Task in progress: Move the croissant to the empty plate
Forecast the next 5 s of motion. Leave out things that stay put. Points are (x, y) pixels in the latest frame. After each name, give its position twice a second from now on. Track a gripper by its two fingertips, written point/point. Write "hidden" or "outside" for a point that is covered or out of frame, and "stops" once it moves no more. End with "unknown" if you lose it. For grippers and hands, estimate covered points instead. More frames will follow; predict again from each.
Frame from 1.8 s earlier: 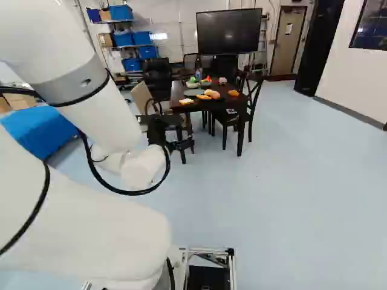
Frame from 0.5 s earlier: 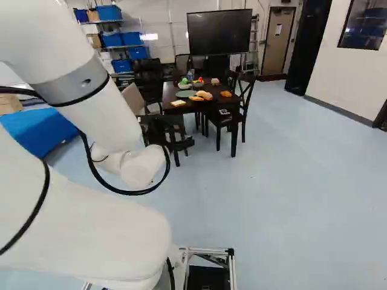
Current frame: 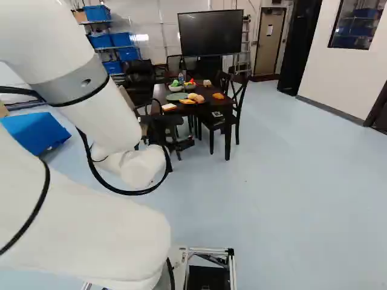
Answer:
golden croissant: (218, 96) (215, 99) (210, 102) (205, 105) (203, 109) (201, 112) (198, 116) (195, 121) (191, 126) (188, 132) (187, 135)

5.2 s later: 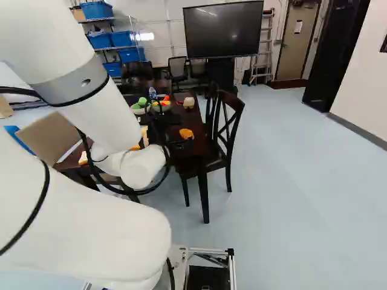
black gripper with orange fingertips: (149, 141)/(190, 138) (154, 136)/(193, 133) (159, 132)/(196, 128) (159, 129)/(193, 126) (160, 128)/(190, 122) (166, 127)/(189, 116) (172, 127)/(189, 111) (172, 128)/(189, 112) (172, 129)/(189, 113) (173, 129)/(191, 113) (174, 128)/(195, 115)

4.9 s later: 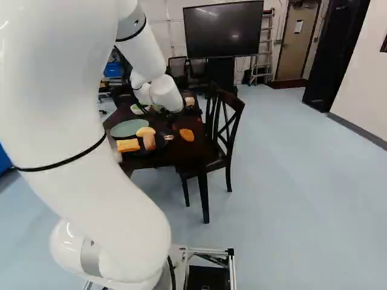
black gripper with orange fingertips: (174, 127)/(194, 114) (175, 128)/(200, 119) (180, 129)/(204, 120) (184, 130)/(209, 119) (186, 130)/(211, 118) (185, 130)/(210, 119) (184, 131)/(208, 121) (181, 132)/(205, 123) (179, 134)/(202, 125) (178, 134)/(200, 127) (179, 135)/(198, 129)

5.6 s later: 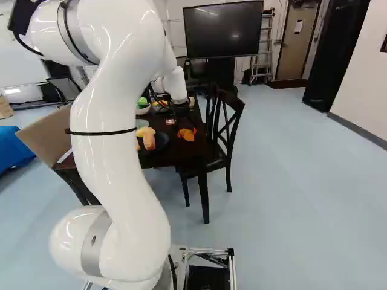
golden croissant: (187, 135) (187, 135) (187, 134) (186, 131) (180, 124) (171, 117) (163, 112) (155, 110) (148, 109) (142, 110) (138, 112)
black gripper with orange fingertips: (179, 135)/(195, 131) (180, 136)/(193, 132) (181, 136)/(193, 132) (179, 133)/(192, 129) (173, 125)/(185, 122) (164, 119)/(176, 115) (157, 113)/(169, 109) (149, 111)/(161, 108) (141, 111)/(154, 108) (135, 112)/(148, 108) (131, 114)/(143, 110)

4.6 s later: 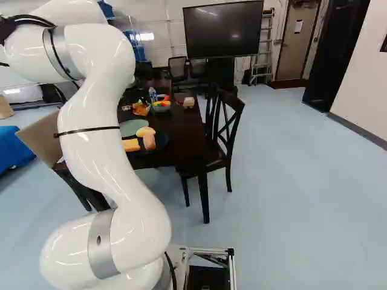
golden croissant: (140, 110) (137, 113) (136, 118) (134, 121) (132, 122) stops
black gripper with orange fingertips: (134, 112)/(146, 108) (131, 115)/(143, 111) (130, 119)/(141, 116) (128, 123)/(140, 119) (123, 123)/(139, 118) (117, 124)/(141, 115) (113, 122)/(139, 112) (113, 119)/(138, 109) (114, 117)/(139, 108) (118, 114)/(144, 105) (121, 111)/(150, 103)

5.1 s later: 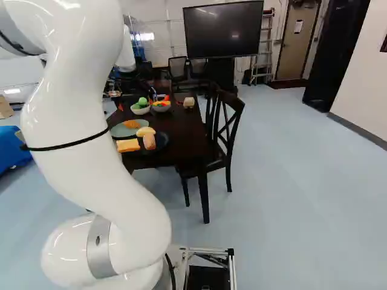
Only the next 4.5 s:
golden croissant: (131, 124) (131, 124) (131, 124) (134, 122) (140, 117) (145, 112) (149, 108) (154, 105) (157, 103) (158, 102)
black gripper with orange fingertips: (122, 111)/(151, 102) (123, 115)/(153, 109) (124, 117)/(154, 113) stops

